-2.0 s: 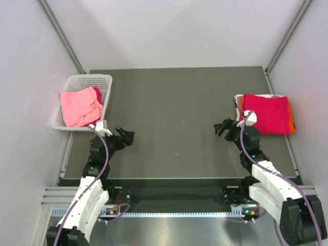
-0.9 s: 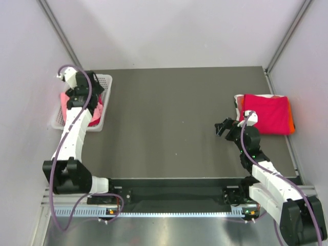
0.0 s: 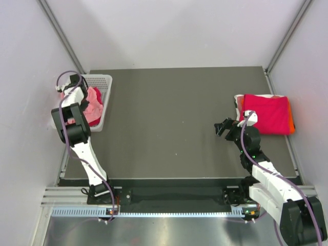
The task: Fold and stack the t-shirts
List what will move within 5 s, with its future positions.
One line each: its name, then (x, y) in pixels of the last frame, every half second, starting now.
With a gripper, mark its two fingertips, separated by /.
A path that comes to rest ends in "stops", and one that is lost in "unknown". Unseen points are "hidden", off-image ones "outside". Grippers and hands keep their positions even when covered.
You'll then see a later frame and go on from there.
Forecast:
pink t-shirt: (81, 106) (80, 82) (168, 68) (183, 71) (160, 105) (159, 106) (159, 106) (163, 110) (179, 125) stops
robot's left gripper: (80, 114)/(80, 113) (70, 80)/(70, 80) (154, 47)/(154, 47) (152, 71)/(153, 68) (127, 111)/(139, 102) (128, 119)/(142, 113) (126, 125)/(140, 119) (127, 123)/(140, 118) (141, 123)/(156, 121) (154, 122)/(168, 123) (152, 121)/(166, 122)
robot's right gripper: (216, 124)/(231, 126) (215, 124)/(230, 127) (216, 124)/(231, 126) (222, 121)/(238, 125) (212, 129)/(225, 130) (190, 106)/(198, 106) (179, 111)/(187, 110) (182, 117)/(182, 117) (188, 147)/(198, 144) (194, 125)/(201, 124) (195, 120)/(199, 120)

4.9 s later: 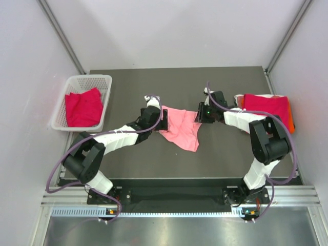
pink t-shirt: (179, 127) (179, 126) (186, 111) (197, 114) (202, 123) (201, 129) (200, 134) (201, 134) (203, 132) (196, 131) (190, 136)
robot's left gripper: (152, 121)/(166, 122) (149, 119)/(164, 119) (144, 119)/(158, 118) (128, 118)/(143, 114) (143, 117)/(157, 117) (168, 118)/(181, 121) (180, 121)/(190, 128) (176, 138)/(186, 146) (189, 144)/(190, 145) (166, 109)/(166, 109) (146, 107)/(146, 107)
robot's right gripper: (196, 121)/(200, 121) (196, 120)/(199, 120) (198, 107)/(198, 107) (207, 58)/(207, 58) (205, 81)/(205, 81) (208, 87)/(208, 87) (212, 98)/(212, 98) (216, 97)/(216, 97) (220, 95)/(220, 95) (221, 94)/(221, 94) (243, 99)/(244, 99)

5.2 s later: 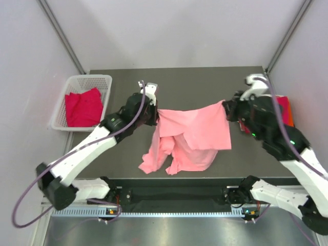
pink t-shirt: (188, 139) (185, 134) (168, 85) (174, 113) (175, 121) (174, 121) (174, 121) (174, 121) (175, 123) stops
robot's left gripper: (158, 115)/(158, 115) (158, 114)/(158, 114) (138, 71)/(138, 71) (158, 115)/(158, 115) (154, 117)/(167, 118) (123, 116)/(139, 111) (115, 124)/(128, 116) (113, 126)/(125, 117) (114, 130)/(125, 122) (118, 135)/(127, 129) (125, 134)/(129, 130)
robot's right gripper: (225, 101)/(225, 101) (223, 101)/(223, 101) (221, 72)/(221, 72) (221, 106)/(222, 106) (216, 126)/(228, 129) (216, 143)/(225, 146) (211, 149)/(217, 150) (210, 148)/(212, 149) (220, 147)/(220, 147) (223, 149)/(223, 149) (224, 148)/(224, 148)

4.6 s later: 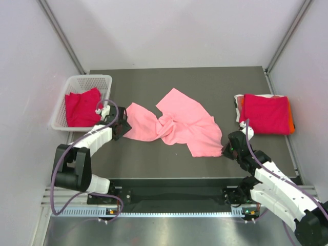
pink t-shirt: (176, 124) (177, 124) (175, 119) (171, 110) (184, 120) (186, 146) (185, 152) (183, 153) (180, 151) stops
robot's left gripper: (120, 135)/(128, 129) (128, 131)/(128, 131) (122, 124)/(122, 124) (110, 94)/(110, 94) (87, 95)/(87, 95) (111, 102)/(111, 102) (124, 135)/(124, 135) (128, 116)/(128, 116) (128, 110)/(138, 99) (121, 117)/(130, 108) (130, 124)/(138, 118)
robot's right gripper: (223, 149)/(223, 149) (224, 148)/(224, 148) (226, 136)/(226, 136) (234, 92)/(234, 92) (283, 108)/(283, 108) (260, 93)/(260, 93) (238, 116)/(238, 116) (240, 108)/(240, 108) (238, 105)/(238, 105) stops

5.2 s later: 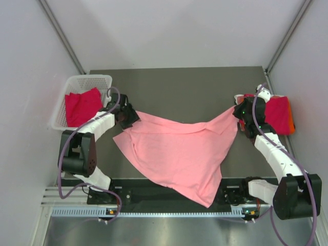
pink t-shirt: (180, 151) (180, 151) (180, 151) (180, 151) (180, 151) (180, 151) (180, 151) (180, 151) (180, 151) (181, 147) (183, 116)
robot's left gripper: (132, 125)/(140, 120) (128, 131)/(134, 127) (132, 131)/(137, 128) (133, 129)/(133, 129) (133, 125)/(133, 125) (133, 126)/(134, 126) (133, 125)/(135, 124) (135, 123)/(135, 123) (135, 125)/(135, 125) (131, 115)/(131, 115) (107, 69)/(107, 69)
robot's right gripper: (237, 107)/(237, 107) (237, 107)/(237, 107) (237, 107)/(237, 107) (237, 107)/(237, 107) (237, 108)/(237, 108) (237, 108)/(237, 108) (236, 108)/(237, 108) (236, 108)/(236, 108) (236, 108)/(236, 108) (235, 107)/(235, 107) (246, 63)/(246, 63)

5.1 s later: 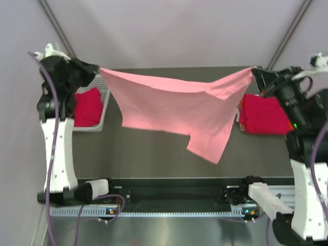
pink t-shirt: (183, 107) (188, 132) (183, 137) (178, 108) (178, 85) (180, 111) (181, 115) (181, 114) (181, 111) stops
robot's left gripper: (97, 67)/(97, 67) (63, 84)/(63, 84) (103, 81)/(103, 81) (92, 30)/(92, 30) (119, 102)/(119, 102) (118, 127)/(118, 127) (118, 137)/(118, 137) (118, 128)/(118, 128) (119, 127)/(119, 127) (119, 124)/(119, 124) (119, 120)/(119, 120)
robot's right gripper: (254, 67)/(254, 67) (307, 122)/(307, 122) (249, 60)/(249, 60) (254, 19)/(254, 19) (229, 104)/(229, 104) (232, 131)/(232, 131) (233, 138)/(233, 138) (235, 122)/(235, 122) (234, 109)/(234, 109) (231, 106)/(231, 106) (228, 100)/(228, 100)

